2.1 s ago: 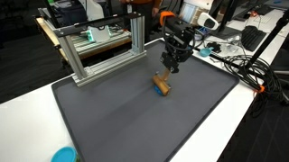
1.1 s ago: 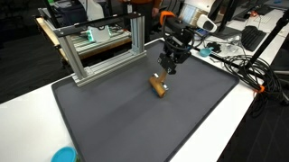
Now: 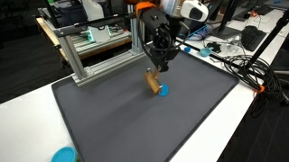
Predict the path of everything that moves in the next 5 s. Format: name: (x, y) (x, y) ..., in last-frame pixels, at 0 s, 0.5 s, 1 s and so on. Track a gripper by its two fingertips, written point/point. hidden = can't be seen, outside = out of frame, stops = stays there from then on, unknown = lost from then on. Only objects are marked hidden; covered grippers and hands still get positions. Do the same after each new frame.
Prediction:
wooden roller: (154, 80) (160, 84) (162, 84) (162, 83) (163, 82) (163, 82) (163, 82) (165, 81) (168, 80) (167, 75) (160, 52)
gripper: (161, 66)/(156, 59) (167, 72)/(162, 66) (170, 70)/(164, 64) (170, 69)/(164, 64) (171, 69)/(165, 63) (171, 69)/(166, 63) (171, 69)/(166, 63) (171, 69)/(167, 62) (173, 68)/(169, 61) (175, 65)/(171, 59) (161, 28)/(159, 23)

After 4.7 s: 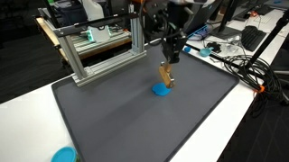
wooden roller: (167, 73) (157, 42) (152, 34) (145, 36) (139, 34) (133, 30) (134, 30) (132, 32) (125, 28) (128, 29) (124, 31)
gripper: (172, 57)/(168, 51) (159, 17)/(158, 13) (152, 11)/(154, 7) (144, 16)/(149, 12) (129, 15)/(136, 11) (126, 11)/(134, 7) (127, 10)/(135, 7) (125, 12)/(133, 8) (115, 6)/(123, 4) (123, 7)/(131, 6) (119, 11)/(127, 10)

